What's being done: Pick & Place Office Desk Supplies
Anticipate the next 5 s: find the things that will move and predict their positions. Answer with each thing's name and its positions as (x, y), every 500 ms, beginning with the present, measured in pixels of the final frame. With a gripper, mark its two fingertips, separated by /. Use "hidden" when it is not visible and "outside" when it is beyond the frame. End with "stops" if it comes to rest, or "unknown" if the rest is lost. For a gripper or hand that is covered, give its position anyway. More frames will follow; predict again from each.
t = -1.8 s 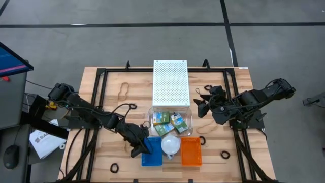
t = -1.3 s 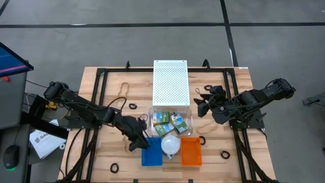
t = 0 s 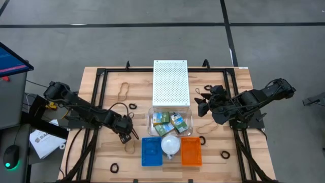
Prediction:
tan rubber band: (130, 145) (129, 145) (131, 139) (144, 147) (147, 152) (152, 152) stops
robot's left gripper: (124, 132)/(126, 135) (129, 135)/(129, 135) (137, 139)/(137, 139) (146, 144)/(146, 144) (149, 147)/(149, 147) (150, 145)/(150, 146) (149, 120)/(147, 121) (133, 84)/(136, 85) (126, 89)/(130, 90) (124, 91)/(128, 92) (127, 93)/(127, 93)

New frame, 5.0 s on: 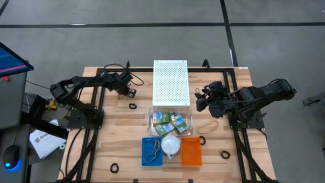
tan rubber band: (123, 91) (129, 101) (134, 111) (141, 129) (147, 149) stops
robot's left gripper: (127, 93)/(127, 93) (136, 95)/(136, 95) (137, 105)/(137, 105) (146, 131)/(146, 131) (149, 148)/(149, 148) (150, 150)/(150, 150) (149, 149)/(150, 149) (149, 145)/(152, 146) (142, 140)/(145, 143) (140, 120)/(143, 123) (141, 109)/(143, 111)
robot's right gripper: (195, 93)/(202, 90) (195, 94)/(202, 91) (195, 94)/(202, 90) (195, 95)/(201, 91) (195, 97)/(201, 93) (195, 98)/(201, 95) (195, 98)/(201, 94) (195, 98)/(201, 94) (195, 98)/(201, 94) (207, 102)/(215, 100) (211, 103)/(218, 103)

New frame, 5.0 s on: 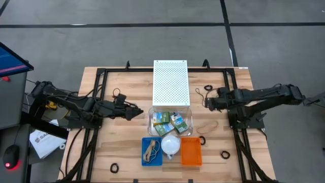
thin gray rubber band: (202, 98) (202, 98) (202, 98) (203, 98) (204, 101) (197, 104) (180, 107) (167, 111) (162, 113) (163, 111) (163, 110)
robot's left gripper: (141, 109)/(143, 111) (142, 107)/(144, 108) (142, 106)/(144, 107) (143, 106)/(145, 107) (143, 105)/(145, 107) (144, 106)/(145, 108) (146, 104)/(146, 106) (156, 108)/(156, 108) (158, 107)/(158, 107) (159, 104)/(158, 104) (159, 103)/(158, 103)
robot's right gripper: (211, 103)/(218, 103) (206, 96)/(211, 95) (201, 98)/(206, 97) (202, 98)/(203, 98) (208, 96)/(208, 96) (204, 104)/(204, 104) (184, 109)/(184, 109) (165, 114)/(165, 114) (162, 112)/(162, 112) (162, 110)/(162, 110) (162, 110)/(162, 110)

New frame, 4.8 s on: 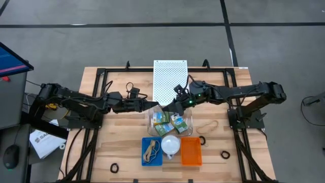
thin gray rubber band: (163, 110) (163, 110) (163, 110) (162, 109) (157, 117) (152, 132) (146, 146) (149, 150) stops
robot's left gripper: (159, 103)/(158, 103) (159, 101)/(158, 101) (159, 101)/(158, 101) (159, 99)/(159, 99) (156, 112)/(156, 112) (150, 131)/(150, 131) (147, 144)/(147, 144) (150, 151)/(150, 151) (150, 150)/(151, 151) (146, 154)/(149, 155) (141, 149)/(145, 150)
robot's right gripper: (162, 110)/(162, 110) (162, 110)/(162, 110) (162, 110)/(162, 110) (162, 110)/(162, 110) (161, 109)/(162, 107) (161, 104)/(162, 101) (161, 103)/(162, 101) (162, 104)/(163, 102) stops

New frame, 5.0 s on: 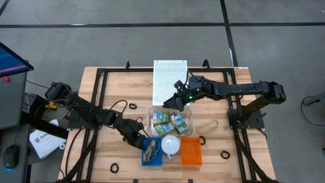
tan rubber band: (208, 127) (208, 127) (208, 127) (208, 127) (208, 127) (208, 127) (208, 127) (202, 121) (196, 109) (183, 101) (172, 96)
robot's left gripper: (141, 149)/(145, 150) (141, 147)/(144, 148) (144, 121)/(145, 121) (145, 112)/(145, 113) (145, 112)/(145, 112) (145, 112)/(145, 112) (145, 112)/(145, 112) (145, 112)/(145, 112) (148, 108)/(147, 109) (169, 98)/(169, 101) (172, 98)/(172, 102)
robot's right gripper: (163, 107)/(164, 104) (173, 106)/(175, 104) (204, 116)/(208, 113) (206, 123)/(211, 122) (200, 130)/(205, 129) (196, 129)/(201, 128) (201, 128)/(204, 127) (202, 126)/(202, 126) (196, 105)/(196, 105) (180, 95)/(180, 95) (172, 95)/(172, 95)

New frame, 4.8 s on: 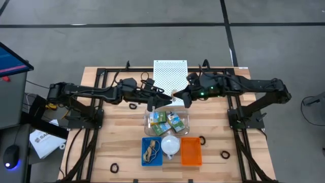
tan rubber band: (174, 96) (172, 97) (172, 98) (172, 98) (171, 102) (169, 110) (165, 121) (156, 142) (149, 157) (148, 154) (148, 154)
robot's left gripper: (172, 98)/(172, 102) (172, 100)/(172, 103) (172, 98)/(172, 102) (172, 96)/(172, 100) (172, 98)/(171, 101) (172, 100)/(172, 100) (164, 125)/(164, 125) (152, 155)/(152, 155) (150, 156)/(150, 156) (146, 153)/(146, 153) (151, 148)/(151, 148)

